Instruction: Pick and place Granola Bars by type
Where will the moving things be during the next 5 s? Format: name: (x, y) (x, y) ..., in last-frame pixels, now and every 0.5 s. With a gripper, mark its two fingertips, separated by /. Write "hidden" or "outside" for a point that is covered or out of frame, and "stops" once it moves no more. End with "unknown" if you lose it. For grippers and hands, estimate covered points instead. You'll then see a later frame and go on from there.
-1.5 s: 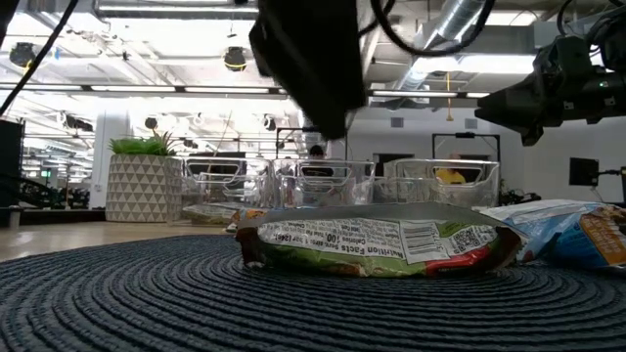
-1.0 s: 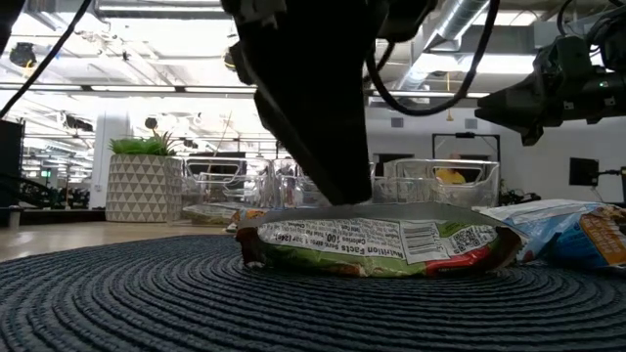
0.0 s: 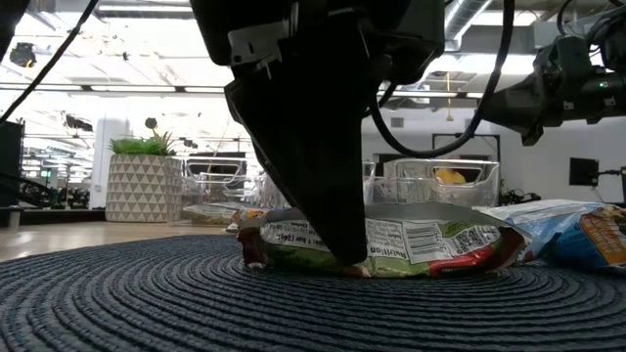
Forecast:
green and red granola bar: (381, 241) (380, 239) (379, 238) (484, 112) hidden hidden hidden (371, 211) stops
robot's left gripper: (339, 251)/(352, 258) (335, 255)/(342, 258) (339, 255)/(343, 256) (450, 119)/(463, 108) outside outside (488, 37)/(488, 37) (405, 88)/(407, 86) (373, 165)/(374, 162) (374, 181)/(372, 181) (380, 219)/(378, 224)

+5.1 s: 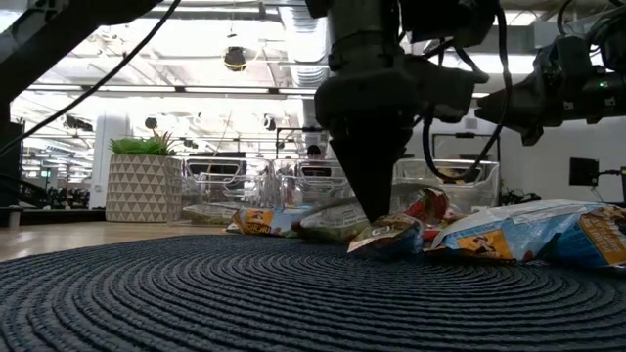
green and red granola bar: (372, 213) (387, 179) (397, 142) (383, 102) (356, 108) (334, 116) (324, 142) (317, 183) (322, 192) stops
robot's left gripper: (379, 225)/(377, 230) (379, 229)/(378, 229) (410, 135)/(410, 135) (393, 102)/(393, 102) (361, 104)/(362, 104) (338, 117)/(338, 117) (330, 140)/(330, 140) (318, 180)/(318, 180) (326, 189)/(326, 190) stops

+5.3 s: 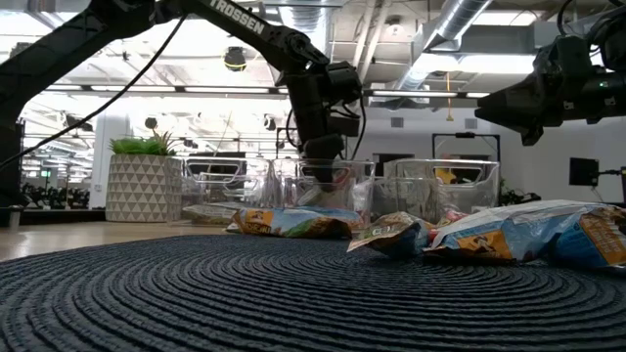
green and red granola bar: (326, 192) (325, 198) (323, 205) stops
robot's left gripper: (326, 189)/(328, 191) (321, 188)/(324, 192) (320, 187)/(324, 193) (330, 184)/(334, 189) (356, 147)/(364, 150) (371, 97)/(393, 82) (383, 61)/(420, 31) (418, 137)/(464, 110) (439, 187)/(480, 168) (444, 221)/(490, 205) (449, 245)/(485, 235)

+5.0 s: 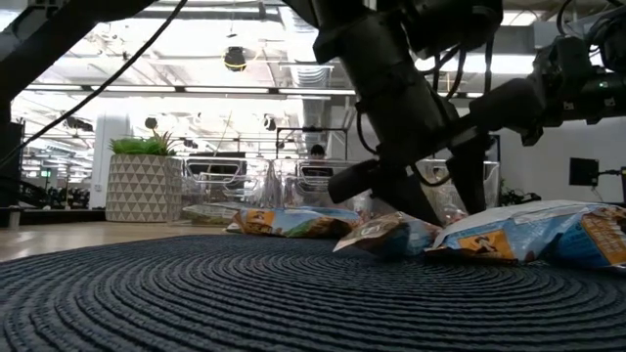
red, green and white granola bar: (453, 228) (453, 227) (468, 182) (432, 144) (397, 112) (372, 104) (338, 117) (329, 147) (319, 176) (315, 198) (318, 205)
robot's left gripper: (449, 245)/(485, 235) (465, 242)/(477, 239) (484, 192)/(492, 189) (442, 137)/(448, 135) (393, 122)/(397, 120) (366, 111)/(369, 110) (333, 121)/(335, 122) (312, 136)/(313, 137) (314, 170)/(314, 171) (311, 196)/(311, 197) (314, 209)/(314, 210)

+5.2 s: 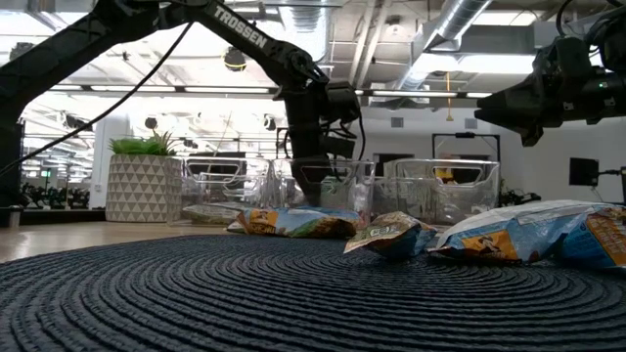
robot's left gripper: (316, 209)/(316, 210) (316, 190)/(317, 194) (339, 123)/(345, 121) (402, 51)/(411, 39) (409, 79)/(418, 66) (313, 153)/(312, 146) (277, 185)/(268, 189) (271, 213)/(259, 219) (257, 218)/(244, 224) (249, 229)/(235, 235) (248, 229)/(241, 233)

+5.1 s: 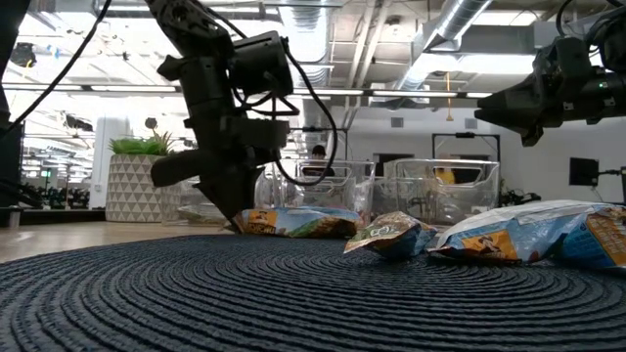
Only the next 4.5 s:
orange-brown granola bar: (272, 223) (310, 188) (356, 129) (392, 72) (401, 46) (405, 37) (404, 40) (404, 42) (405, 45) (403, 51)
robot's left gripper: (249, 228)/(244, 231) (282, 202)/(280, 203) (333, 144)/(334, 143) (381, 85)/(383, 82) (397, 56)/(400, 52) (403, 44)/(405, 40) (403, 43)/(406, 39) (403, 43)/(406, 39) (401, 49)/(403, 46) (383, 79)/(397, 59)
robot's right gripper: (476, 106)/(474, 114) (476, 106)/(474, 114) (476, 106)/(474, 114) (475, 86)/(474, 103) (479, 44)/(474, 64) (450, 30)/(445, 64) (408, 21)/(406, 54) (395, 20)/(393, 45) (394, 30)/(394, 36) (395, 44)/(395, 49)

